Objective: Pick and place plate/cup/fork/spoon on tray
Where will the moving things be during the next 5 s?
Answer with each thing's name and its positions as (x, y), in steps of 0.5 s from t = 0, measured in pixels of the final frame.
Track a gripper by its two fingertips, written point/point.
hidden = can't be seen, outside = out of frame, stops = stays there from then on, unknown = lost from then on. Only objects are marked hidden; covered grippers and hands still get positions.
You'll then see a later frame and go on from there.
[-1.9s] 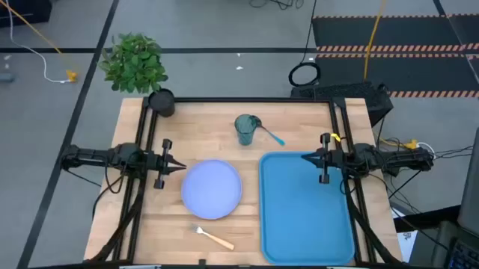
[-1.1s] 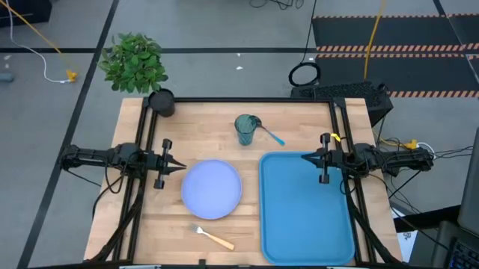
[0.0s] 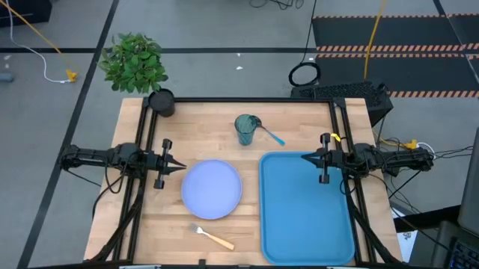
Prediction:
robot's left gripper: (186, 167)/(186, 169) (186, 167)/(186, 169) (186, 167)/(186, 169) (186, 167)/(186, 169) (186, 167)/(186, 168) (186, 167)/(186, 168) (186, 167)/(186, 168) (187, 163)/(187, 165) (187, 160)/(187, 161) (184, 148)/(184, 150) (202, 146)/(202, 147)
robot's right gripper: (301, 157)/(301, 157) (301, 157)/(301, 157) (301, 157)/(301, 157) (301, 157)/(301, 157) (301, 157)/(301, 157) (306, 148)/(306, 148) (324, 125)/(324, 125) (291, 97)/(291, 97) (263, 98)/(263, 98) (253, 113)/(253, 113) (250, 128)/(250, 126)

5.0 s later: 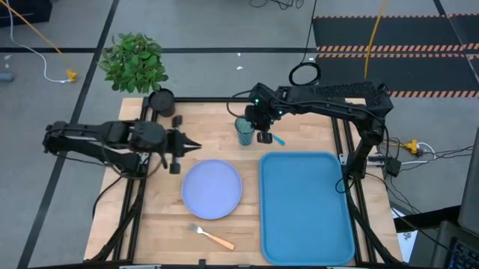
translucent teal cup: (245, 129) (246, 130) (250, 130) (265, 133) (285, 140) hidden hidden (292, 157) (282, 159) (279, 160) (276, 160)
robot's left gripper: (202, 146)/(202, 147) (210, 153)/(210, 155) (209, 153)/(209, 154) (209, 153)/(209, 154) (212, 152)/(212, 154) (214, 151)/(214, 153) stops
robot's right gripper: (250, 128)/(250, 126) (248, 138)/(247, 130) (252, 136)/(252, 132) (257, 139)/(257, 139) (278, 150)/(278, 150) (307, 156)/(307, 156) (305, 157)/(305, 156) (282, 163)/(282, 163) (275, 169)/(275, 168) (274, 169)/(274, 168) (272, 167)/(273, 163)

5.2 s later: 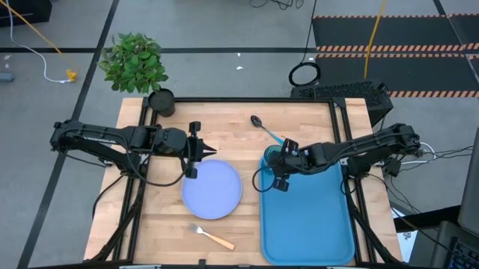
lavender plate: (212, 189) (212, 189) (212, 189) (212, 189) (212, 189) (212, 189) (215, 191) (226, 205) (247, 210) (269, 212) (288, 212)
robot's left gripper: (217, 150)/(217, 152) (218, 154)/(218, 156) (217, 192)/(217, 194) (210, 217)/(210, 218) (208, 215)/(206, 225) (209, 213)/(207, 221) (210, 218)/(209, 218) (211, 233)/(211, 234) (225, 244)/(224, 245) (245, 240)/(245, 240) (263, 236)/(262, 236)
robot's right gripper: (271, 167)/(272, 162) (269, 166)/(271, 158) (270, 170)/(272, 162) (266, 191)/(266, 181) (269, 207)/(268, 197) (270, 209)/(269, 199) (270, 209)/(269, 199) (271, 208)/(271, 198) (279, 218)/(278, 207) (288, 212)/(287, 201) (292, 208)/(291, 197)

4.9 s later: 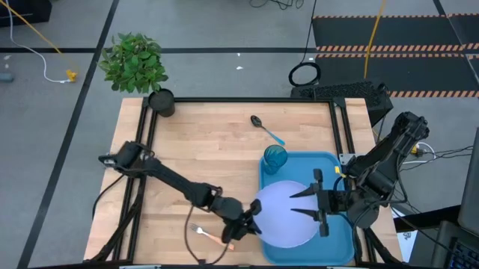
lavender plate: (287, 214) (293, 207) (299, 201) (299, 198) stops
robot's left gripper: (260, 234)/(260, 235) (274, 238)/(274, 238) (278, 220)/(278, 220) (278, 216)/(276, 217) (277, 215)/(276, 216) (279, 213)/(274, 219) (262, 222)/(257, 228) (232, 233)/(227, 240) (216, 246)/(213, 254) (211, 233)/(208, 240) (218, 229)/(215, 237)
robot's right gripper: (291, 208)/(291, 197) (292, 208)/(291, 197) (292, 208)/(291, 197) (292, 208)/(291, 197) (292, 208)/(291, 197) (292, 208)/(291, 197) (292, 208)/(291, 197) (292, 208)/(291, 197) (285, 222)/(284, 210) (285, 233)/(283, 222) (286, 235)/(284, 223)

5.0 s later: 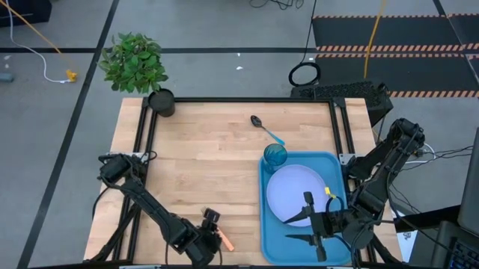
fork with wooden handle: (219, 231) (219, 231) (222, 226) (230, 212) (235, 201) (240, 197) (243, 195) stops
robot's left gripper: (218, 229)/(215, 237) (216, 220)/(212, 227) (216, 221)/(215, 222) (226, 212)/(226, 213) (233, 190)/(233, 191) (240, 192)/(240, 193) stops
robot's right gripper: (286, 235)/(284, 223) (286, 237)/(284, 225) (284, 238)/(282, 227) (279, 228)/(279, 217) (260, 211)/(261, 201) (263, 203)/(265, 194) (264, 207)/(266, 192) (264, 201)/(266, 192) (265, 199)/(265, 195) (263, 202)/(265, 193) (264, 200)/(265, 197)

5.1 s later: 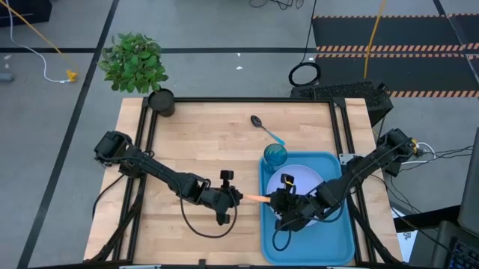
fork with wooden handle: (245, 197) (254, 214) (290, 242) (299, 236) (300, 232) stops
robot's left gripper: (242, 195)/(242, 196) (246, 200)/(244, 210) (244, 205)/(242, 216) stops
robot's right gripper: (264, 200)/(265, 197) (272, 216)/(272, 212) (311, 250)/(310, 245) (320, 236)/(320, 232) (317, 234)/(316, 229) (321, 234)/(321, 229) (321, 237)/(320, 230) (322, 240)/(322, 239) stops

